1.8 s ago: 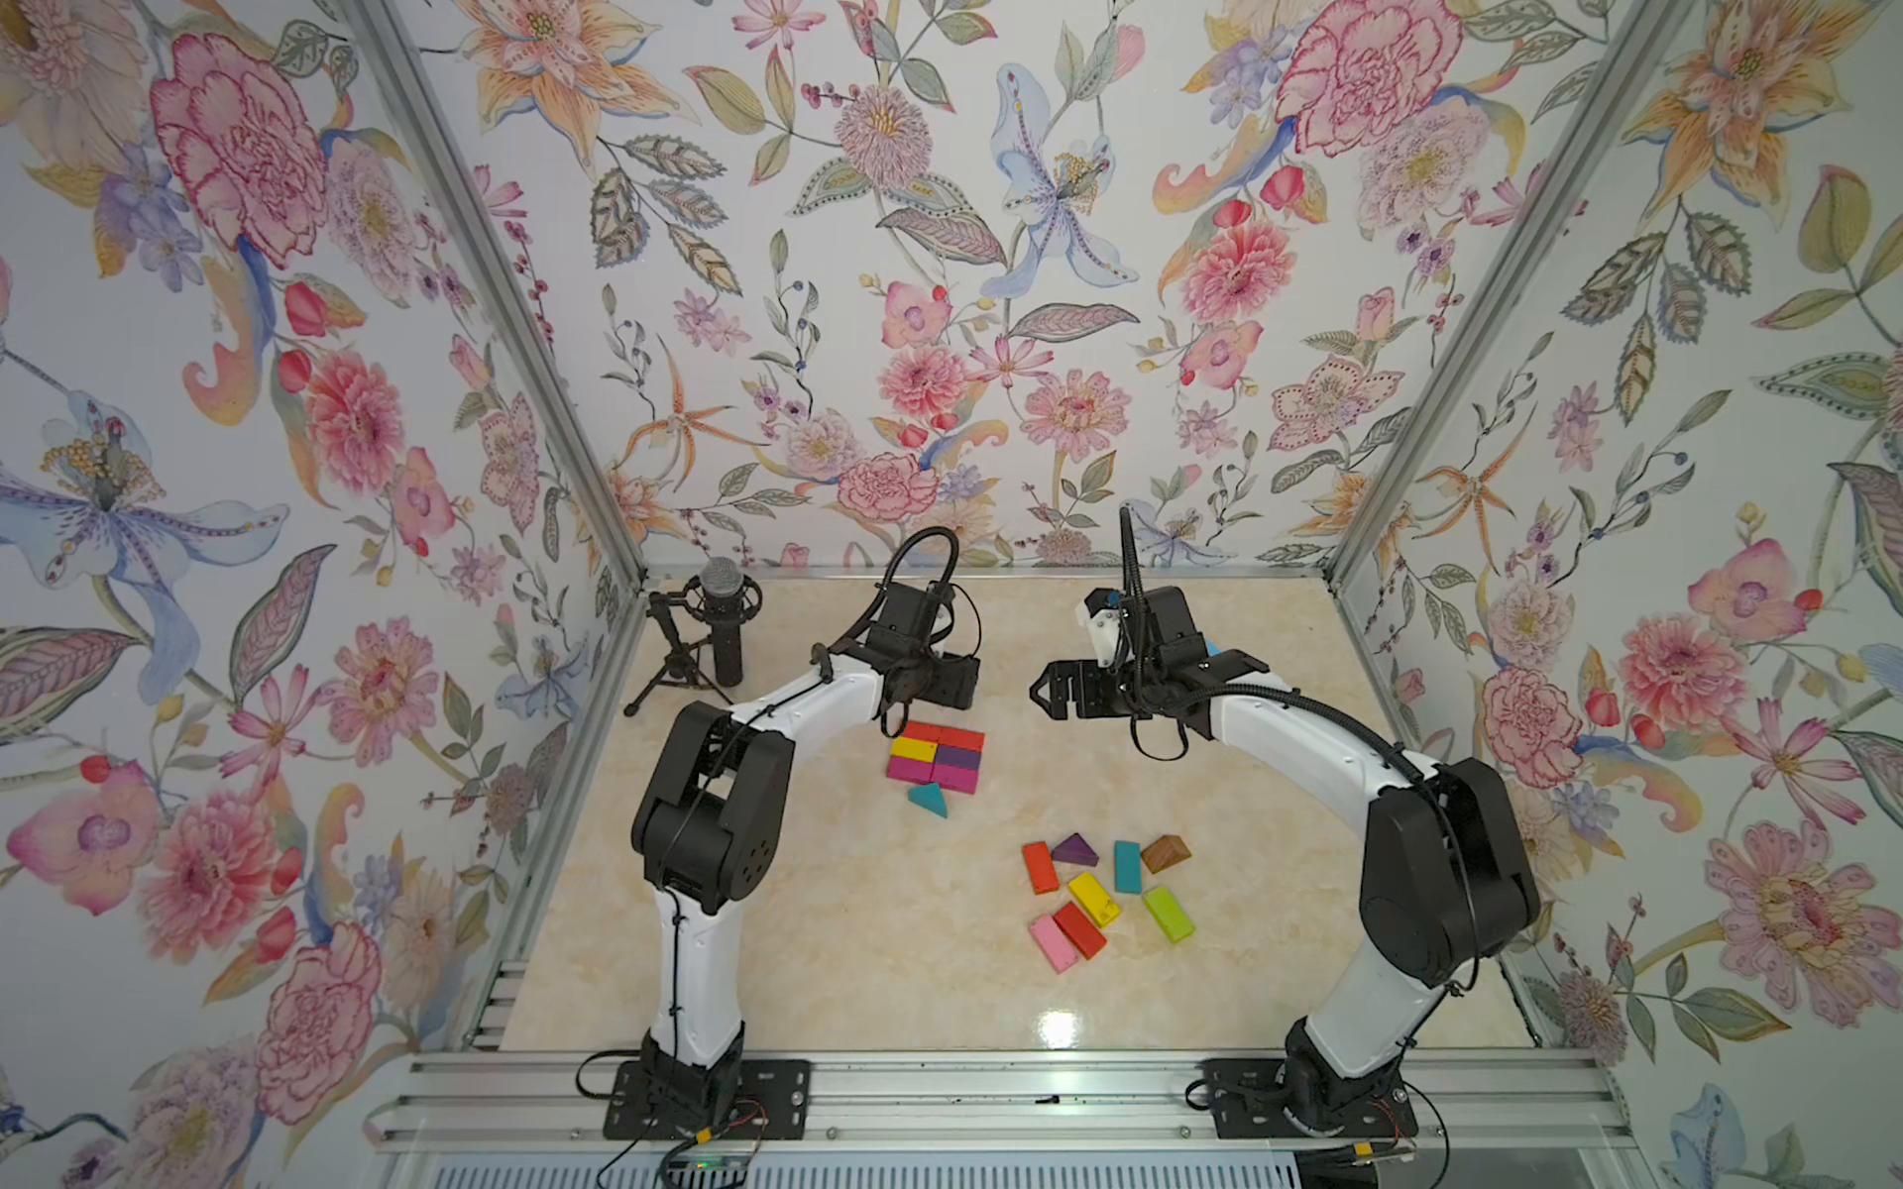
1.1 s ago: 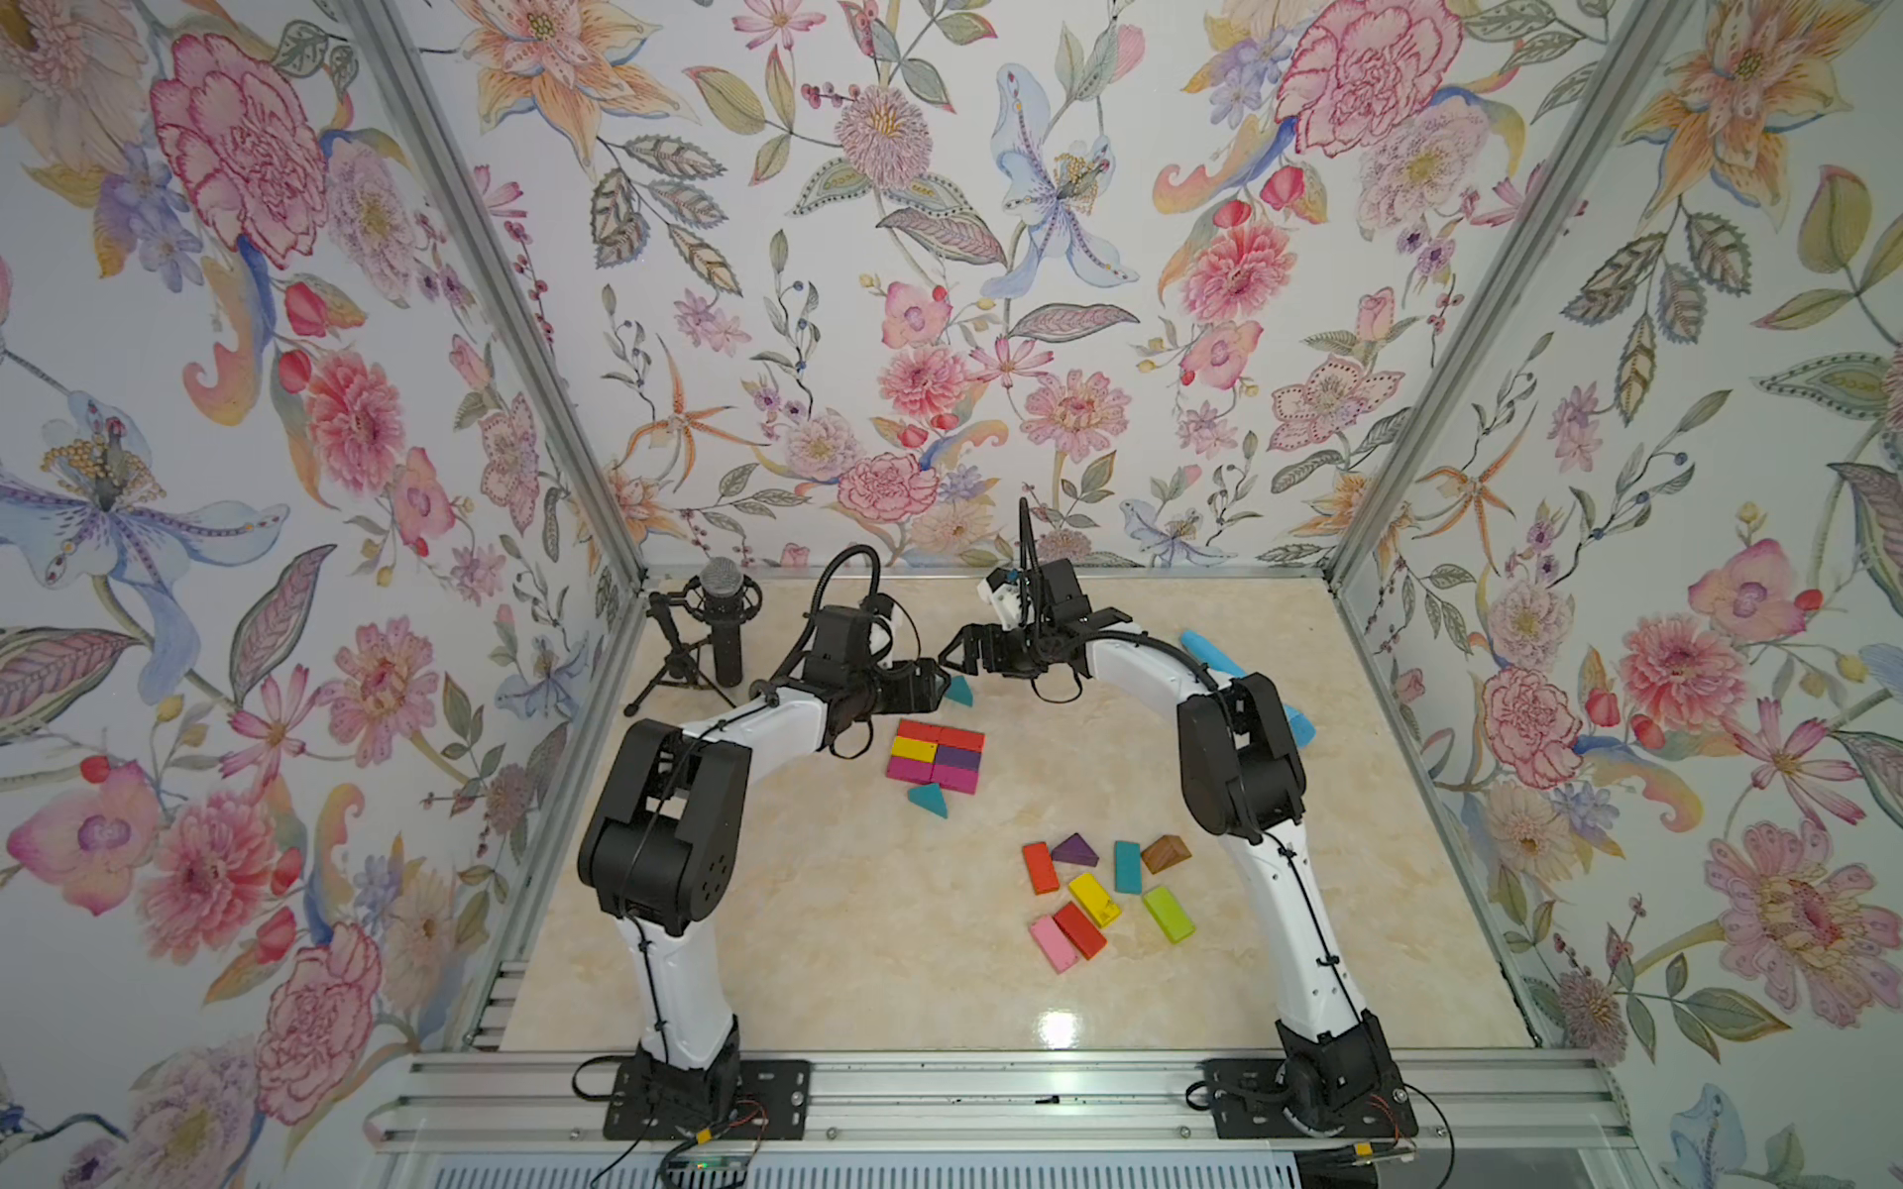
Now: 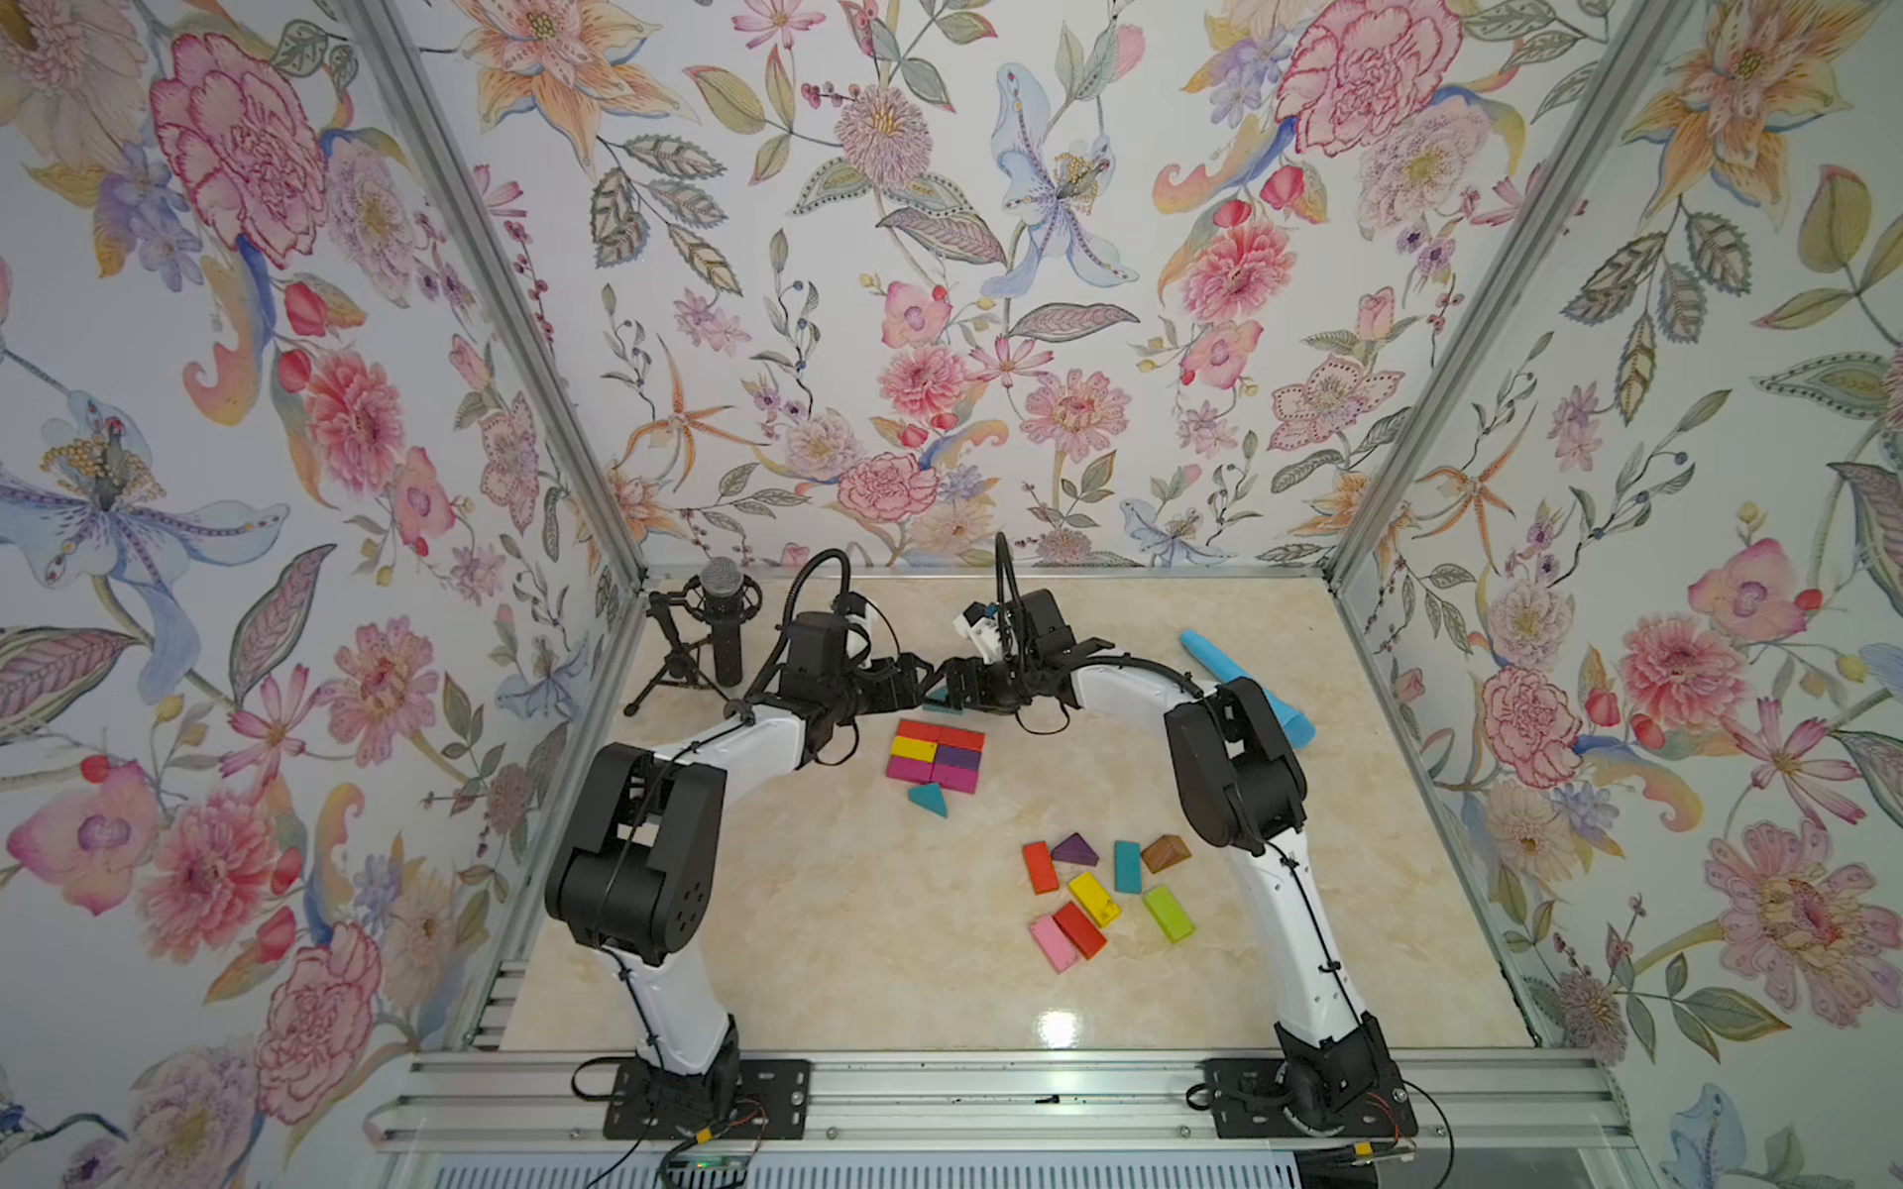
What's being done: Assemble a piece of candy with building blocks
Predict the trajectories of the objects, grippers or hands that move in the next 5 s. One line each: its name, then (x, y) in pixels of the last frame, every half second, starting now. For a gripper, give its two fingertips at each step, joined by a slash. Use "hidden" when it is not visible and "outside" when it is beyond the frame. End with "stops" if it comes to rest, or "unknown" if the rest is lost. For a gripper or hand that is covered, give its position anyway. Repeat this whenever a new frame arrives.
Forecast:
robot's left gripper: (882, 675)/(932, 669) (905, 689)/(955, 684) (916, 698)/(964, 691) (925, 692)/(972, 685) (947, 674)/(992, 667) (971, 658)/(1018, 654) (948, 662)/(1004, 669) (951, 662)/(1007, 673) (967, 675)/(1022, 688) (982, 673)/(1037, 689) (997, 671)/(1052, 688)
robot's right gripper: (918, 696)/(956, 701) (994, 653)/(1031, 664) (962, 671)/(996, 681) (1021, 679)/(1058, 693) (1087, 669)/(1124, 684) (1110, 674)/(1148, 690) (1055, 738)/(1103, 741) (1033, 760)/(1085, 755) (1043, 748)/(1096, 745) (1053, 742)/(1106, 741) (1072, 732)/(1124, 734)

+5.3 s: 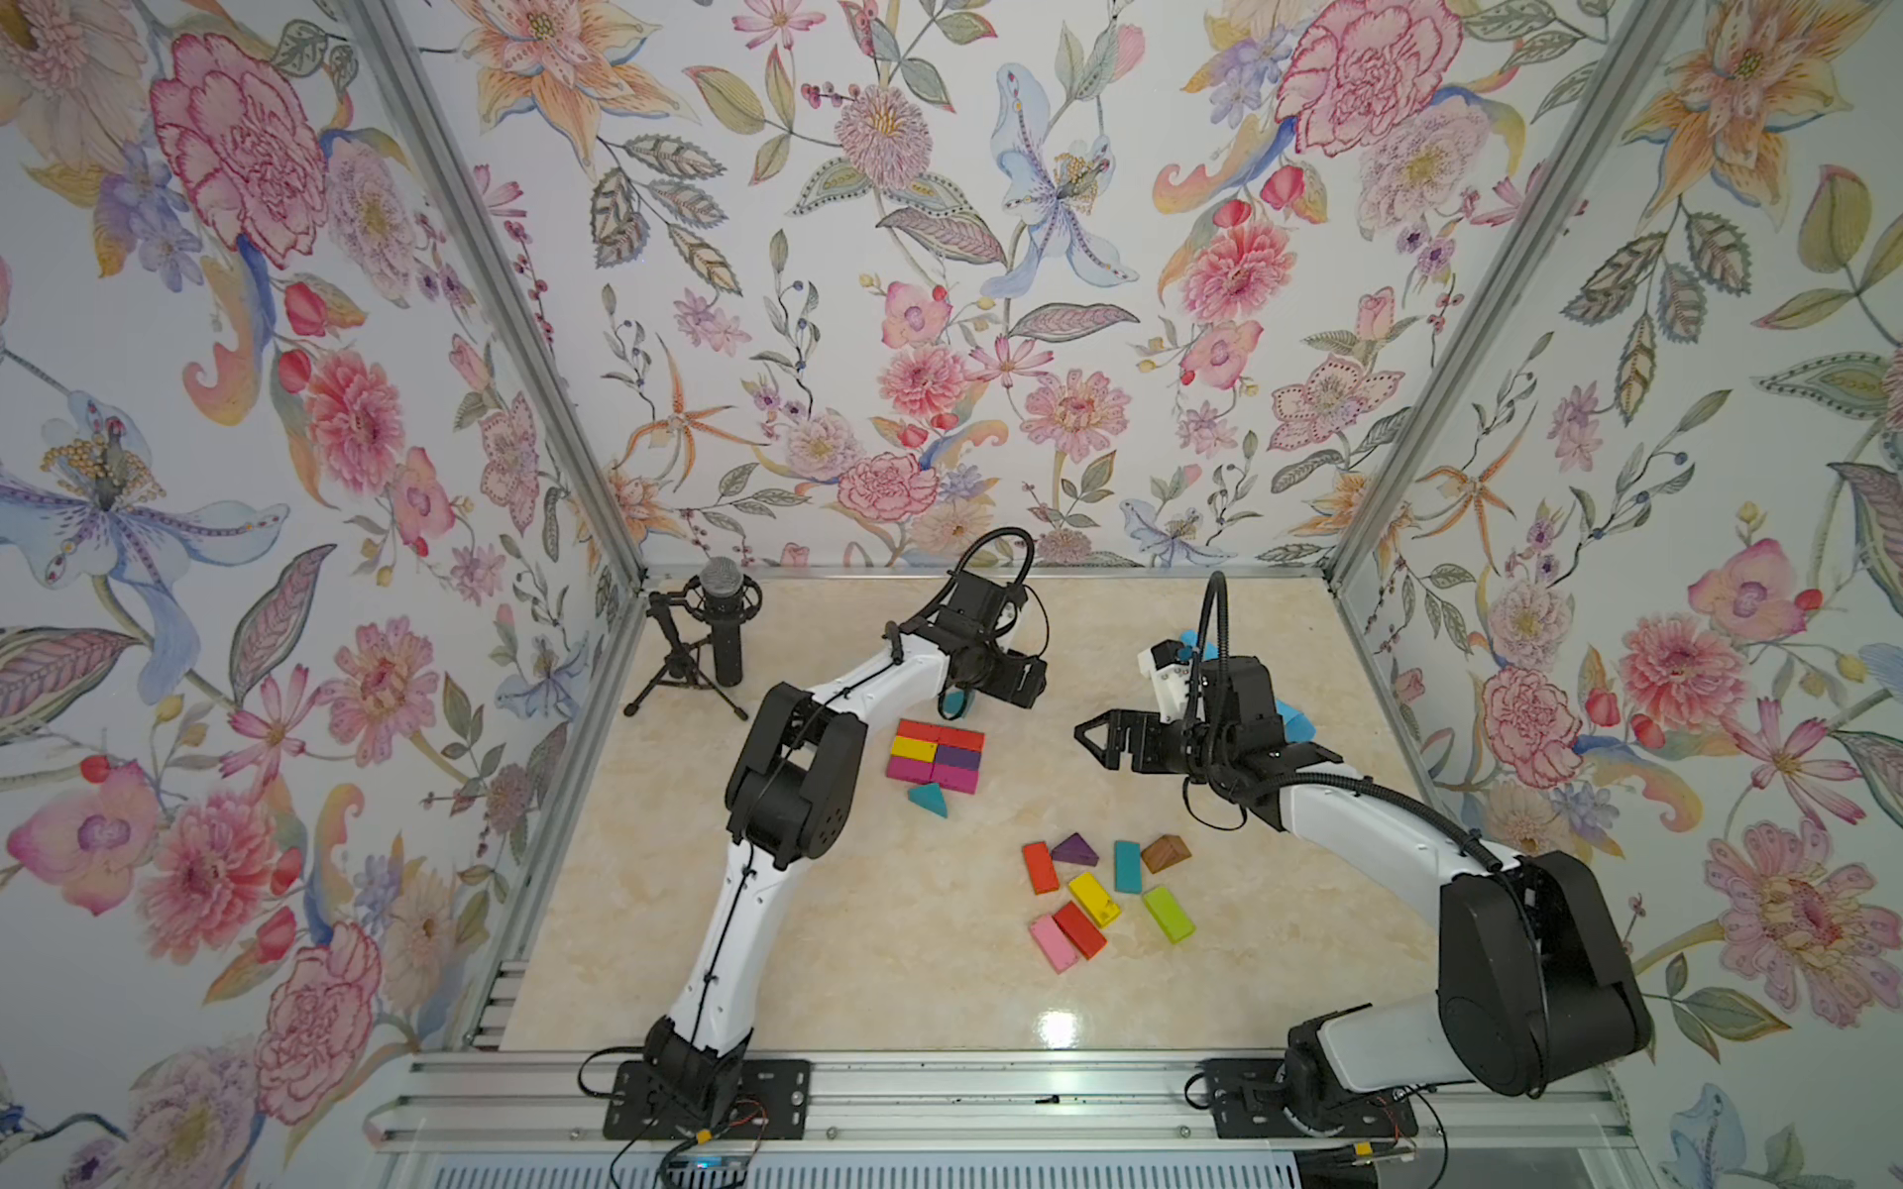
robot's left gripper: (989, 665)/(1044, 686) (981, 674)/(1036, 697) (981, 679)/(1036, 703) (979, 685)/(1034, 709) (978, 668)/(1034, 692) (895, 660)/(955, 673) (872, 698)/(930, 706) (858, 696)/(915, 700) stops
robot's right gripper: (1077, 732)/(1128, 735) (1072, 735)/(1123, 737) (1070, 735)/(1121, 737) (1070, 735)/(1122, 737) (1067, 729)/(1119, 732) (993, 693)/(1043, 699) (973, 659)/(1015, 672) (963, 656)/(1001, 673) (943, 665)/(985, 679) (936, 683)/(978, 696) (930, 688)/(972, 699)

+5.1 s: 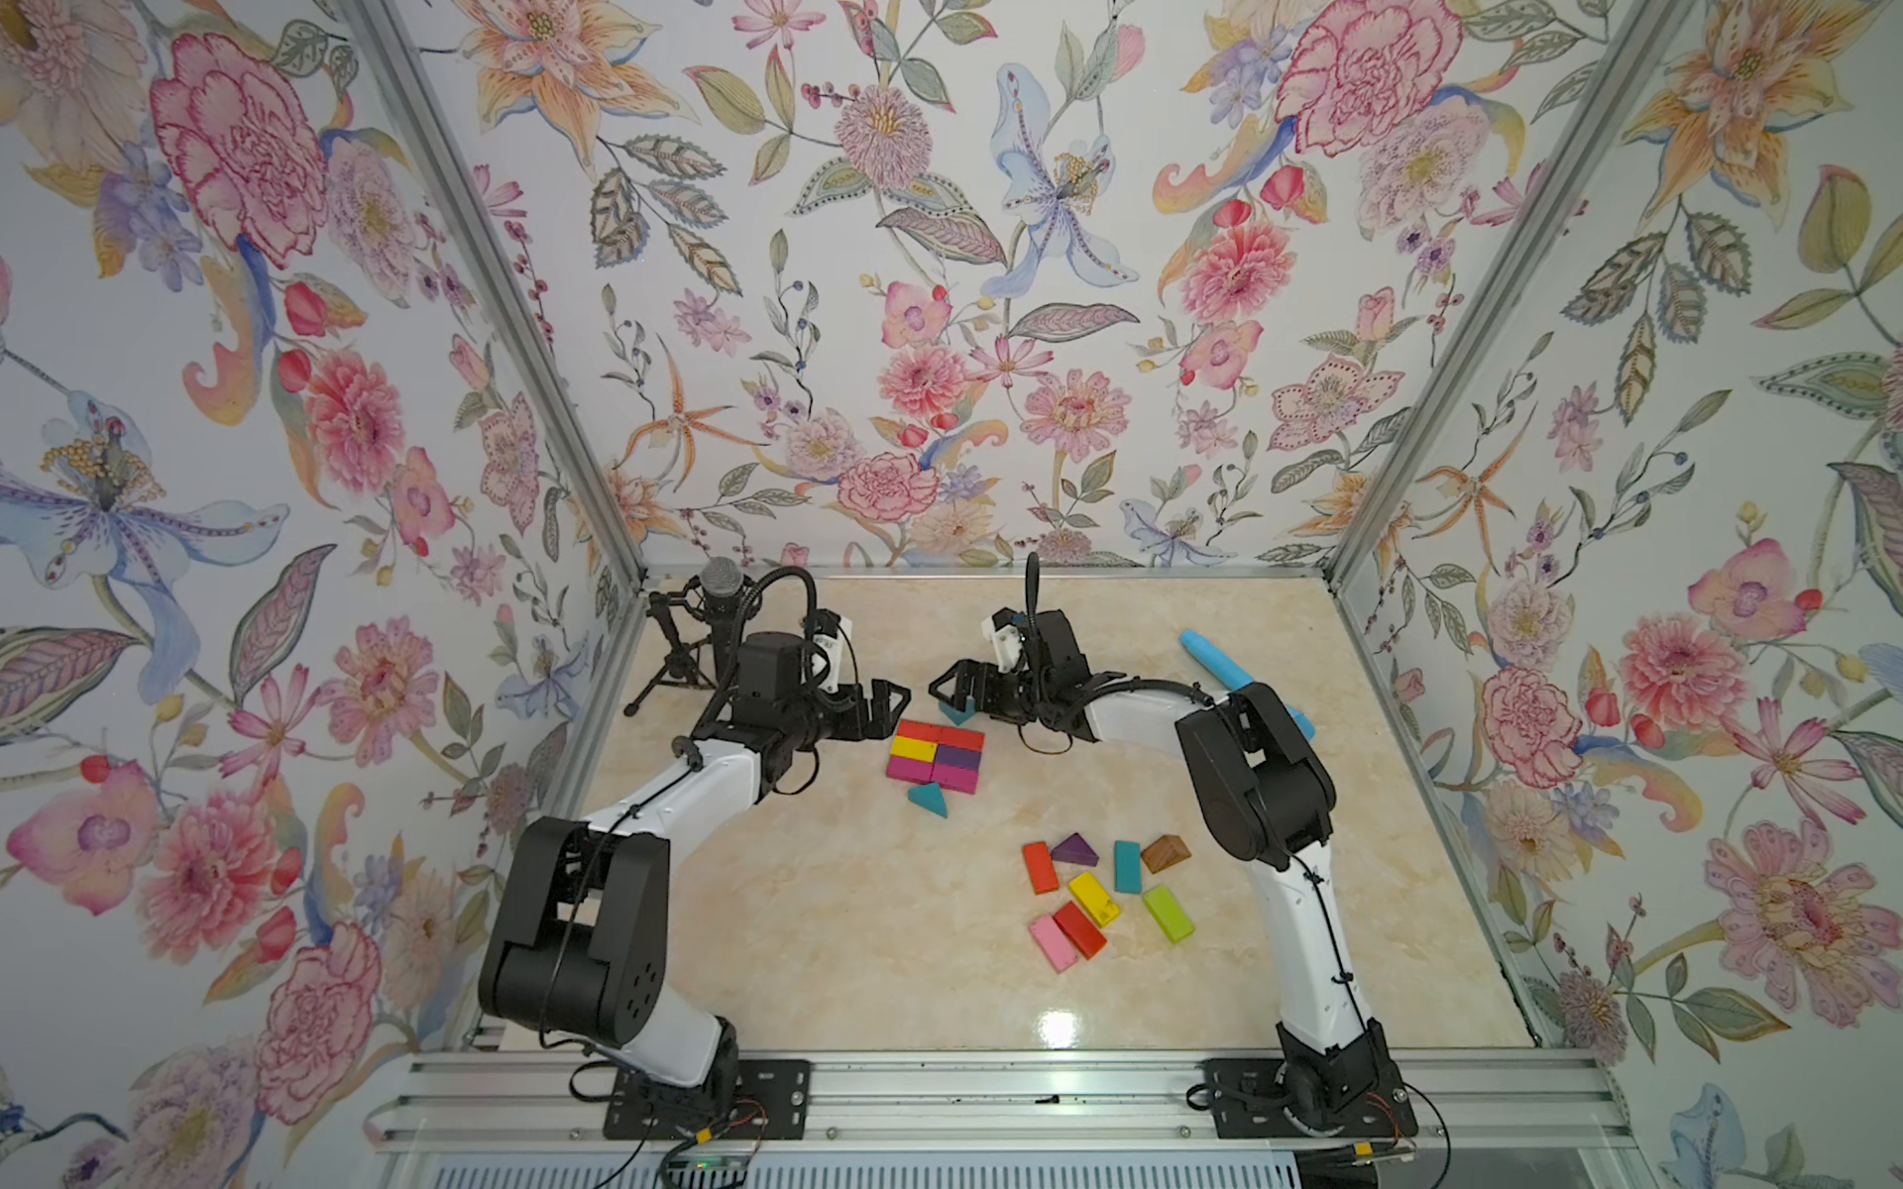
robot's left gripper: (850, 692)/(908, 695) (850, 694)/(908, 697) (850, 692)/(908, 696) (850, 692)/(908, 696) (852, 691)/(909, 695) (853, 692)/(910, 695) (895, 717)/(957, 734) (924, 844)/(987, 872) (877, 804)/(942, 819) stops
robot's right gripper: (930, 688)/(972, 699) (924, 692)/(966, 703) (915, 683)/(957, 693) (910, 675)/(951, 686) (908, 683)/(950, 693) (907, 679)/(949, 690) (1002, 687)/(1060, 686) (1056, 919)/(1123, 903) (1030, 931)/(1098, 903) (1029, 962)/(1089, 928) (1045, 945)/(1086, 921)

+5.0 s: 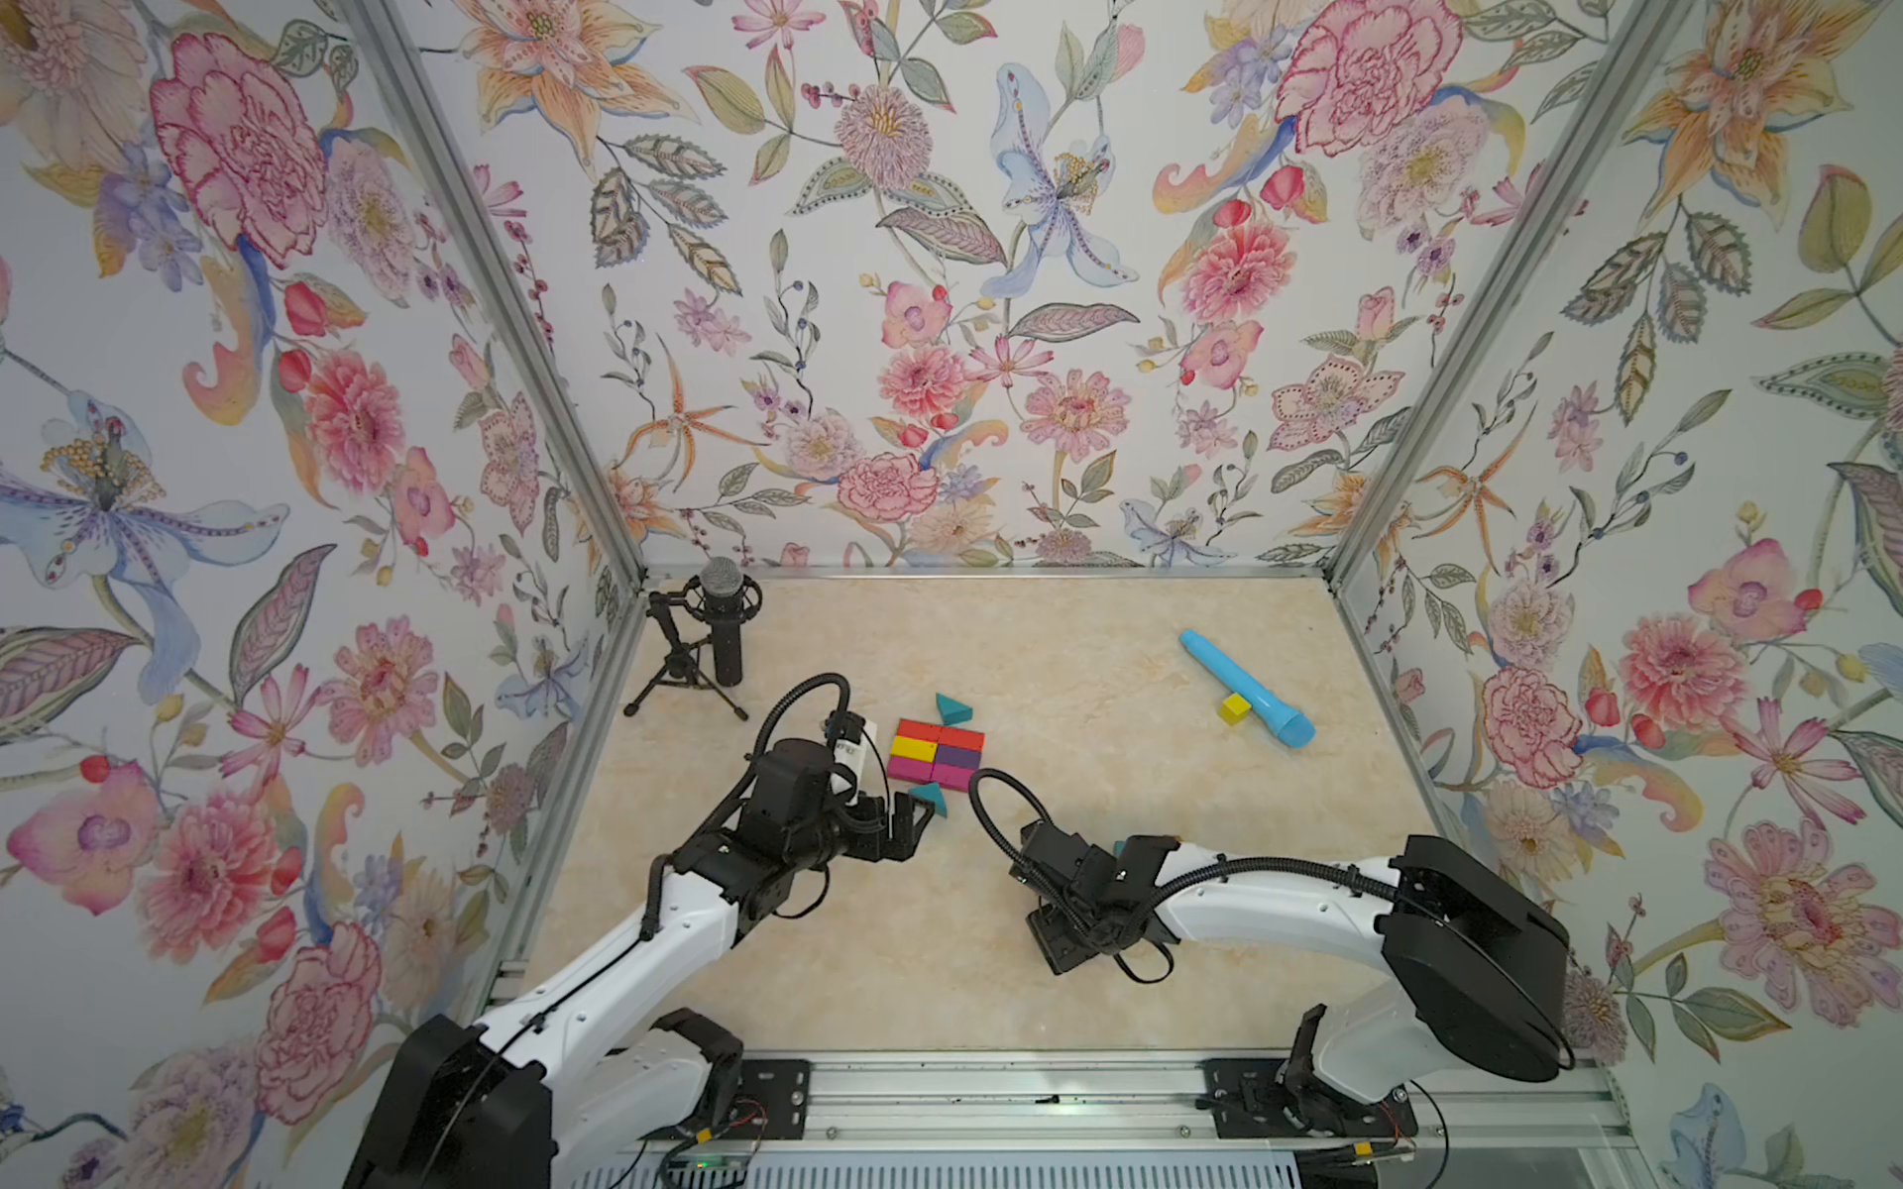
robot's left gripper: (867, 798)/(932, 808) (872, 791)/(935, 802) (873, 787)/(937, 798) (876, 786)/(939, 797) (878, 786)/(941, 796) (880, 781)/(943, 791) (879, 777)/(942, 786) (883, 769)/(946, 778) (908, 763)/(970, 776) stops
robot's right gripper: (1045, 945)/(1086, 921) (1054, 874)/(1095, 855) (1047, 811)/(1084, 793) (1046, 796)/(1099, 772) (1021, 773)/(1070, 748) (1022, 784)/(1063, 760) (1027, 775)/(1059, 755) (1069, 744)/(1104, 730) (1101, 749)/(1155, 734) (1061, 791)/(1122, 769) (1053, 811)/(1106, 788)

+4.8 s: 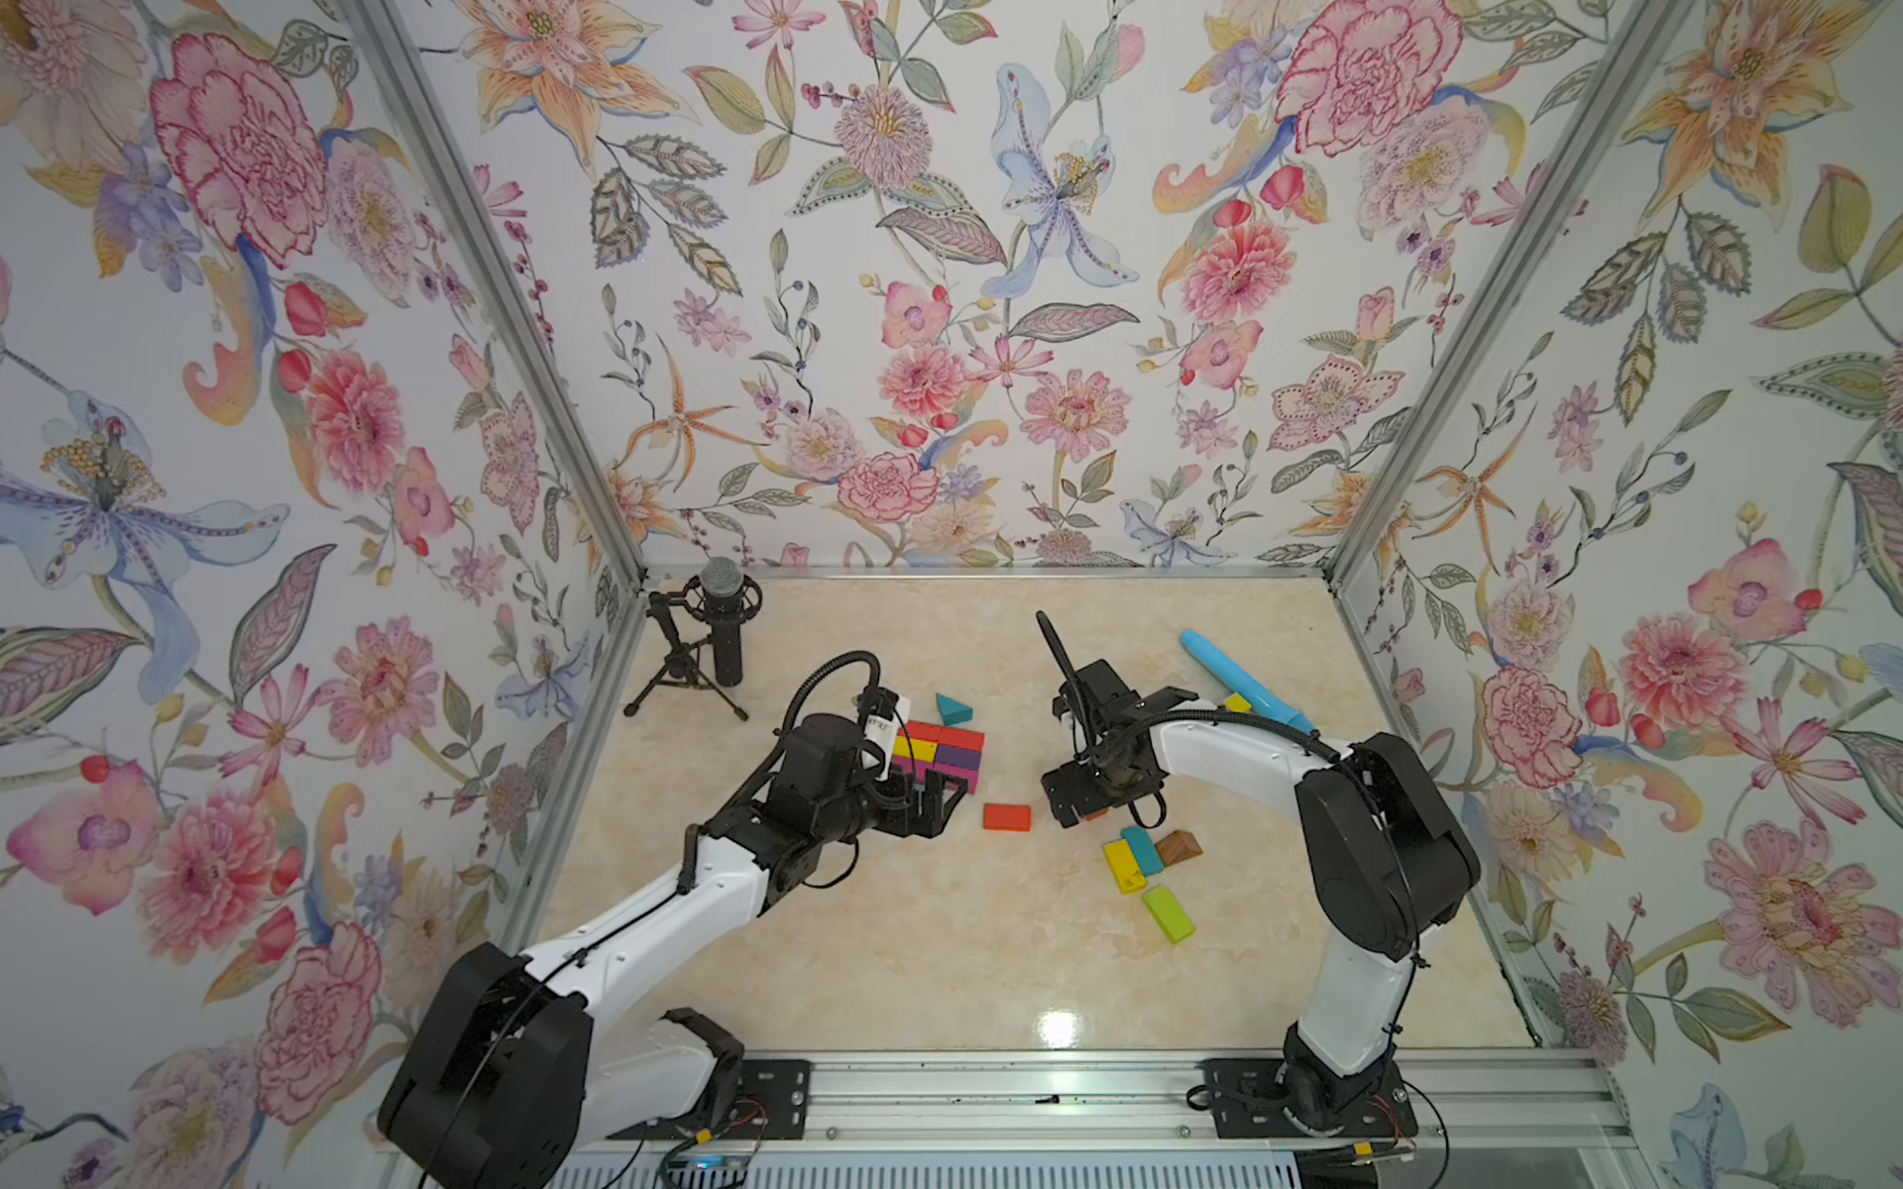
orange rectangular block: (1008, 817) (1008, 817) (1008, 817) (1008, 817) (1008, 817) hidden hidden hidden (1030, 788) stops
red rectangular block: (1085, 794) hidden hidden hidden hidden hidden hidden hidden hidden (1053, 743) (1053, 743)
robot's left gripper: (905, 772)/(967, 787) (906, 775)/(967, 789) (905, 778)/(967, 790) (906, 776)/(968, 788) (890, 788)/(951, 799) (874, 803)/(933, 810) (874, 798)/(934, 804) (877, 792)/(937, 798) (892, 784)/(952, 794) (962, 805)/(1016, 830) (971, 804)/(1025, 829)
robot's right gripper: (1055, 813)/(1115, 789) (1059, 800)/(1095, 781) (1035, 771)/(1059, 743) (1026, 767)/(1052, 727) (1000, 784)/(1030, 737) (984, 826)/(1011, 781) (995, 823)/(1010, 800) (1019, 793)/(1032, 777) (1020, 786)/(1046, 757) (1108, 847)/(1174, 823) (1106, 866)/(1164, 840)

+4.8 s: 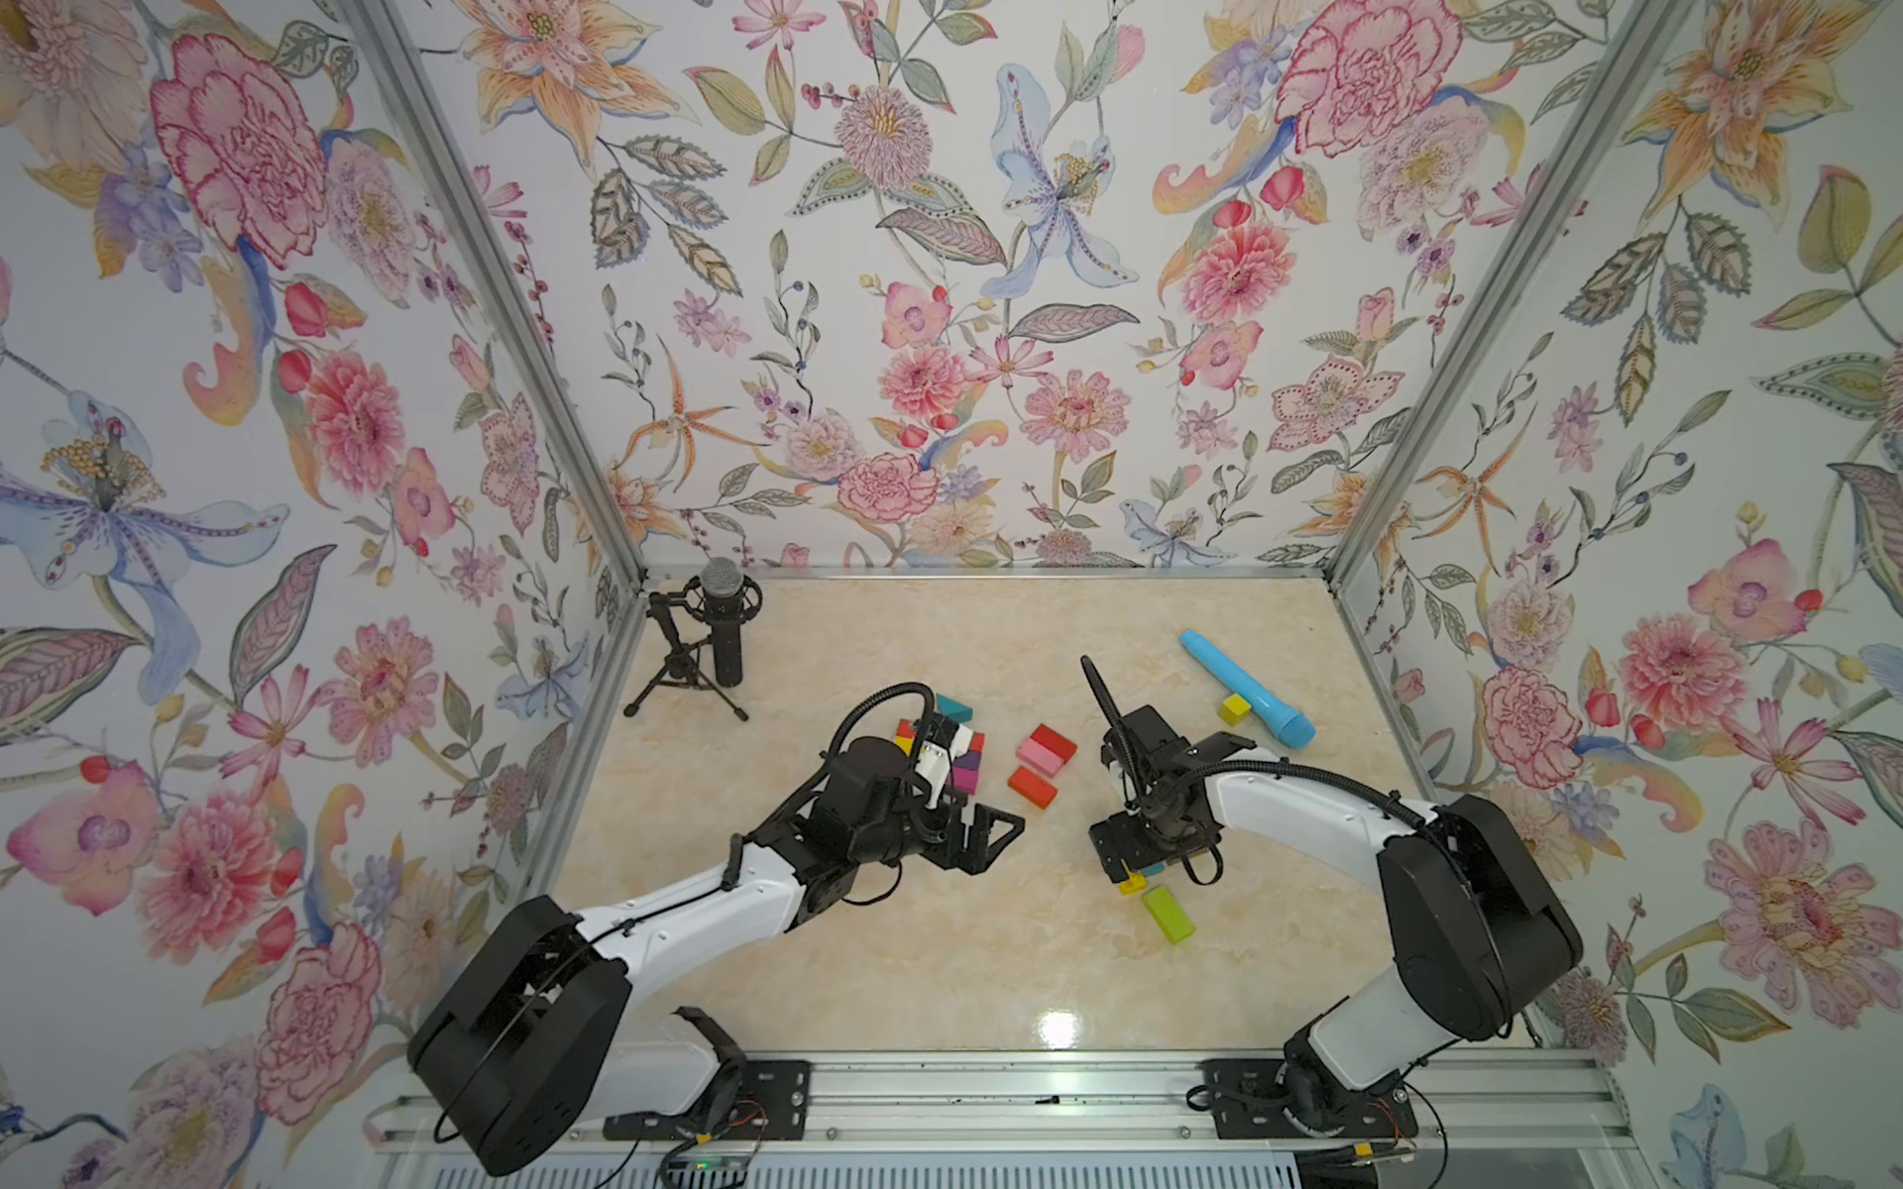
yellow rectangular block: (1124, 865) (1116, 850) (1107, 832) (1097, 804) stops
teal rectangular block: (1145, 850) (1135, 835) (1124, 816) (1112, 787) stops
robot's left gripper: (970, 801)/(1023, 827) (973, 801)/(1027, 825) (972, 800)/(1026, 823) (964, 793)/(1018, 815) (955, 787)/(1010, 808) (951, 787)/(1007, 807) (939, 791)/(995, 809) (928, 789)/(985, 805) (926, 789)/(982, 805) (967, 790)/(1026, 800) (1034, 762)/(1095, 756)
robot's right gripper: (1107, 867)/(1171, 842) (1108, 868)/(1149, 845) (1085, 828)/(1117, 799) (1080, 812)/(1115, 775) (1037, 697)/(1084, 677) (1018, 718)/(1061, 707) (993, 737)/(1033, 725) (981, 750)/(1019, 737) (982, 756)/(1021, 742) (1079, 760)/(1131, 752) (1098, 857)/(1159, 853)

